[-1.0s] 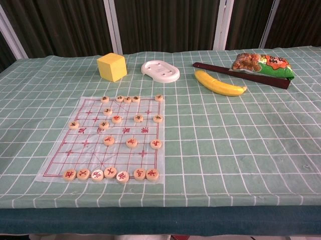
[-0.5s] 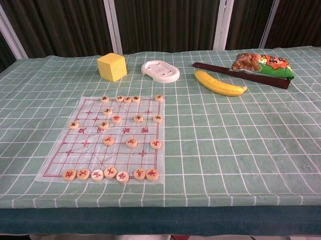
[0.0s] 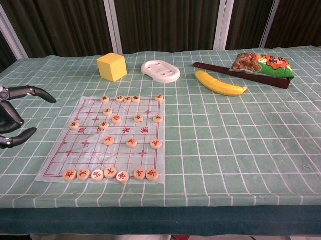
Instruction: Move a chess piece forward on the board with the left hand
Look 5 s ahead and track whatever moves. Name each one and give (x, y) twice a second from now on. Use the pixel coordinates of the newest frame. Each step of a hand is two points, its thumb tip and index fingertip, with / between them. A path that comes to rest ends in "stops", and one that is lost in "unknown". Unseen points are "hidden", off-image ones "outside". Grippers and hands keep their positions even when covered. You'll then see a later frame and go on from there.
round wooden chess piece with red character: (109, 141) (109, 141) (109, 141) (109, 141) (109, 141) (108, 142) (115, 123) (124, 121) (128, 124) stops
left robot hand: (36, 129)/(55, 102) (76, 133)/(90, 109) (99, 141)/(109, 122) (109, 145)/(116, 130) (110, 146)/(116, 133) (108, 146)/(112, 136) (116, 128)/(118, 118) (125, 125)/(127, 116) (128, 127)/(132, 114) (133, 122)/(139, 106) outside

